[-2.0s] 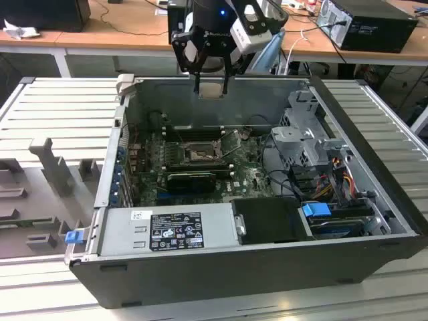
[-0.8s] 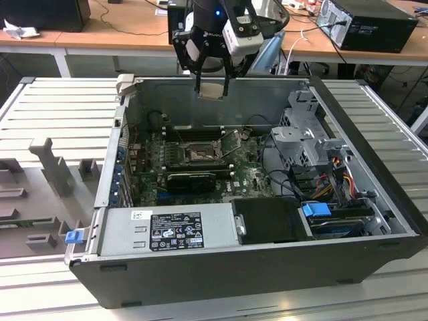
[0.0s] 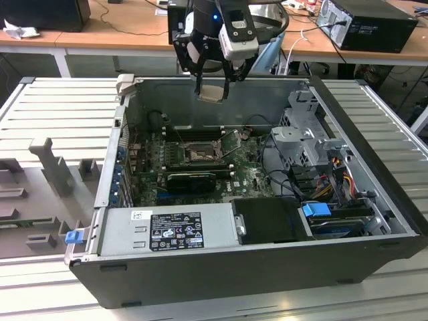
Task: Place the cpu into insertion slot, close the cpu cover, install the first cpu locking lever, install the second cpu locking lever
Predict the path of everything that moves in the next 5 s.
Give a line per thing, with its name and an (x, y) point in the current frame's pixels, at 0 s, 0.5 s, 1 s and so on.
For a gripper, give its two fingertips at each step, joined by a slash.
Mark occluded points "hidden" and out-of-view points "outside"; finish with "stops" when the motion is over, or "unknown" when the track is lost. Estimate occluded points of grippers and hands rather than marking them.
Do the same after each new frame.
gripper: (224, 98)/(201, 94) (224, 99)/(202, 93) (225, 99)/(203, 93) (225, 101)/(204, 93) (225, 102)/(205, 93) (225, 102)/(206, 93) (225, 103)/(207, 94) (225, 104)/(209, 94) (225, 105)/(210, 94) stops

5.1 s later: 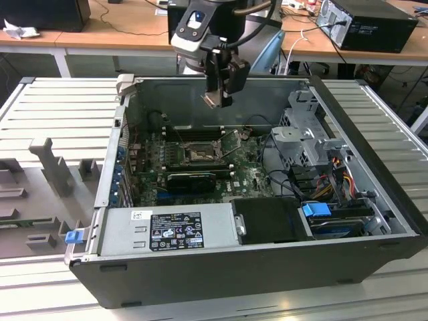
square silver CPU: (215, 98) (216, 99) (217, 100) (217, 101) (217, 102) (217, 103) (217, 105) (217, 107) stops
gripper: (225, 107)/(213, 95) (224, 108)/(215, 95) (223, 110)/(216, 96) (221, 110)/(214, 97) (221, 111)/(215, 98) (220, 112)/(215, 98) (219, 115)/(215, 101) (218, 117)/(215, 103) stops

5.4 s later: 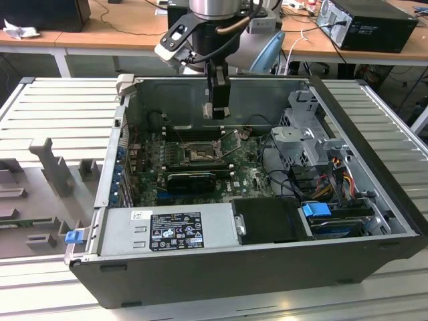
square silver CPU: (216, 110) (215, 113) (214, 116) (213, 120) (212, 122) (212, 128) (210, 132) (208, 134) (207, 136) (205, 138) (203, 141)
gripper: (218, 120)/(215, 106) (216, 123)/(213, 108) (215, 126)/(212, 112) (215, 130)/(212, 116) (214, 132)/(212, 117) (214, 137)/(211, 123) (212, 142)/(209, 127) (210, 143)/(208, 129) (208, 146)/(206, 132) (207, 147)/(205, 133) (204, 150)/(202, 136)

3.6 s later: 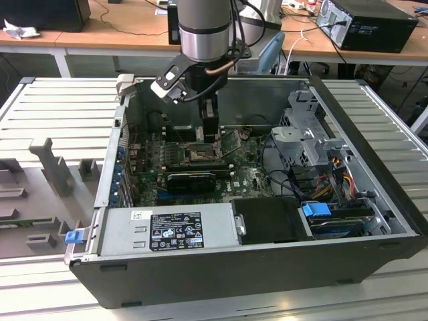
square silver CPU: (208, 134) (206, 137) (205, 139) (203, 141) (202, 143) (201, 144) (200, 146) (200, 147) stops
gripper: (209, 143)/(207, 129) (208, 146)/(206, 132) (206, 148)/(204, 134) (204, 151)/(202, 137) (202, 153)/(200, 140) (201, 156)/(200, 142) (201, 158)/(200, 144) (201, 159)/(200, 145) stops

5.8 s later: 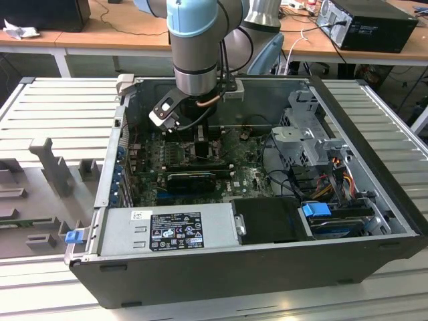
gripper: (202, 162)/(200, 146) (202, 161)/(200, 145) (202, 157)/(201, 148) (201, 153)/(201, 151) (201, 151)/(201, 151) (201, 151)/(201, 151) (203, 150)/(203, 150) (207, 150)/(207, 150) (208, 147)/(208, 147) stops

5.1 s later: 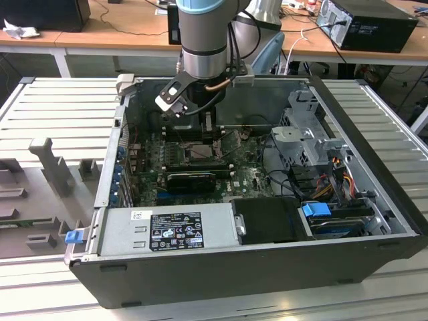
gripper: (208, 145)/(208, 145) (208, 145)/(208, 145) (208, 144)/(208, 144) (208, 144)/(208, 144) (208, 143)/(208, 142) (208, 141)/(208, 140) (212, 141)/(212, 140) (216, 140)/(216, 140) (217, 138)/(217, 138) (223, 137)/(223, 137) (229, 133)/(229, 133)

